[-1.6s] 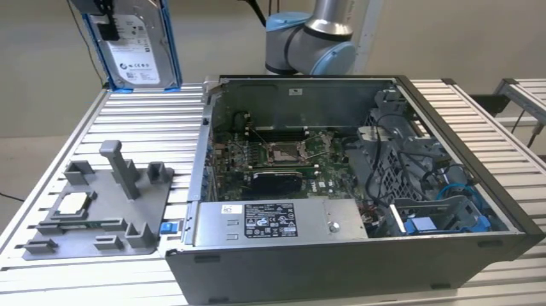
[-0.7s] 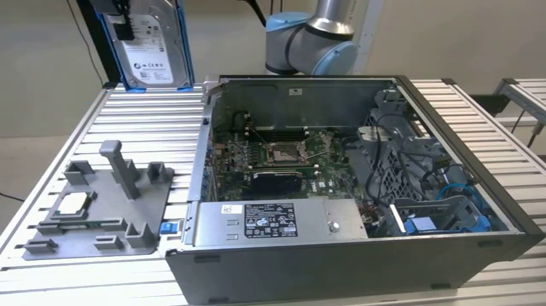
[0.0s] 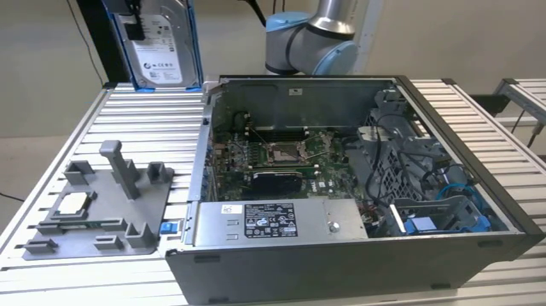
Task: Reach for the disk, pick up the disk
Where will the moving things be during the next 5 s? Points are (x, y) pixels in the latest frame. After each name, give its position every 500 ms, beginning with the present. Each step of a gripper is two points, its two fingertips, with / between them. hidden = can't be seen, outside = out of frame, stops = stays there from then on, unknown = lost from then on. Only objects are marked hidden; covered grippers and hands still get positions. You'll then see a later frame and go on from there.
hard disk in blue caddy: (158, 40) (165, 40) (172, 40) (179, 40) (186, 40) (193, 40) (200, 40) (208, 39) (214, 39) (220, 39) (225, 39)
gripper: (139, 36)/(139, 36) (146, 36)/(146, 36) (153, 36)/(153, 36) (160, 36)/(160, 36) (167, 36)/(167, 36) (174, 36)/(174, 36) (181, 36)/(181, 36) (189, 36)/(189, 36) (196, 36)/(196, 36) (202, 36)/(202, 36) (208, 36)/(208, 36)

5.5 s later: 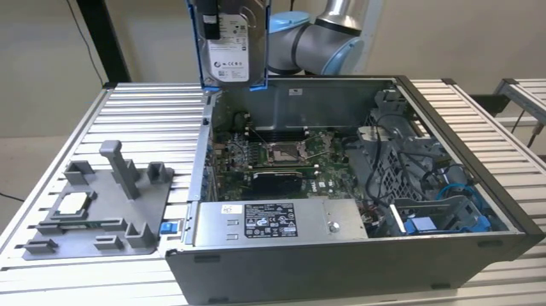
hard disk in blue caddy: (231, 39) (232, 39) (232, 39) (233, 39) (234, 39) (236, 39) (237, 39) (239, 39) (241, 39) (245, 40) (250, 42)
gripper: (213, 36)/(213, 36) (213, 36)/(213, 36) (213, 36)/(213, 36) (214, 36)/(214, 36) (218, 36)/(218, 36) (218, 36)/(218, 36) (219, 36)/(219, 36) (220, 36)/(220, 36) (222, 36)/(222, 36) (225, 37)/(225, 37) (230, 39)/(230, 39)

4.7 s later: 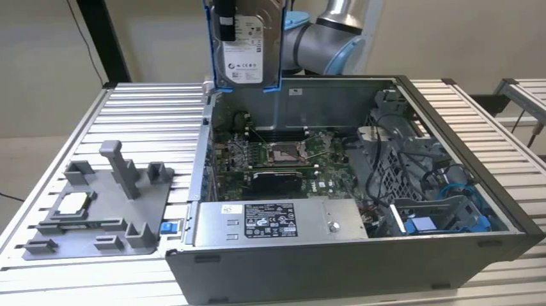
hard disk in blue caddy: (247, 41) (252, 43) (258, 45) (265, 47) (270, 50) (275, 53) (279, 56) (283, 60) (287, 65) (291, 69) (295, 73)
gripper: (227, 37)/(227, 37) (232, 40)/(232, 40) (238, 42)/(238, 42) (244, 44)/(244, 44) (249, 47)/(249, 47) (254, 50)/(254, 50) (257, 53)/(257, 53) (261, 57)/(261, 57) (264, 61)/(264, 61) (268, 65)/(268, 65) (271, 69)/(271, 69)

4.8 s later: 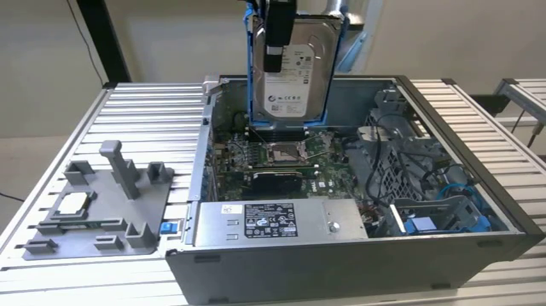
hard disk in blue caddy: (293, 71) (297, 76) (300, 80) (303, 85) (307, 89) (312, 94) (319, 98) (326, 103) (334, 107) (344, 111) (355, 114)
gripper: (270, 67)/(270, 67) (272, 72)/(272, 72) (275, 76)/(275, 76) (277, 81)/(277, 81) (280, 86)/(280, 86) (283, 91)/(283, 91) (289, 96)/(289, 96) (297, 100)/(297, 100) (305, 104)/(305, 104) (314, 108)/(314, 108) (325, 111)/(325, 111)

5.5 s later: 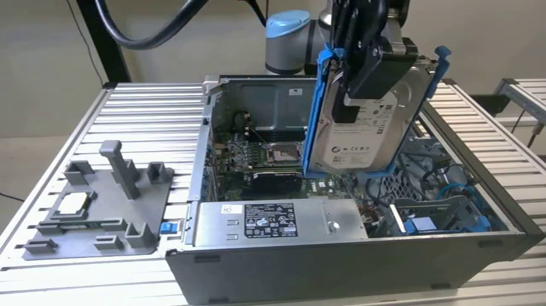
hard disk in blue caddy: (368, 117) (382, 120) (395, 123) (408, 125) (423, 128) (438, 131) (450, 134) (465, 138) (476, 141) (485, 144) (489, 145)
gripper: (337, 114)/(337, 114) (351, 117)/(351, 117) (365, 120)/(365, 120) (378, 123)/(378, 123) (392, 126)/(392, 126) (406, 130)/(406, 130) (420, 133)/(420, 133) (435, 137)/(435, 137) (446, 139)/(446, 139) (454, 142)/(454, 142) (463, 144)/(463, 144)

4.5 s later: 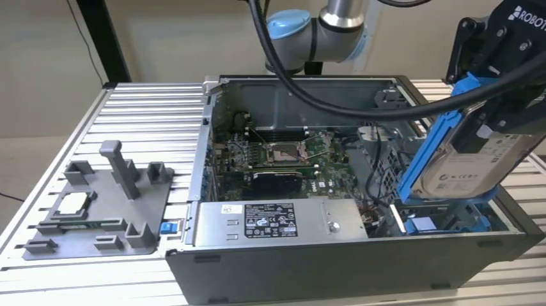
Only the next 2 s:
hard disk in blue caddy: (485, 144) (489, 145) (493, 146) (498, 148) (502, 149)
gripper: (454, 142)/(454, 142) (463, 144)/(463, 144) (468, 147)/(468, 147) (473, 149)/(473, 149) (473, 149)/(473, 149)

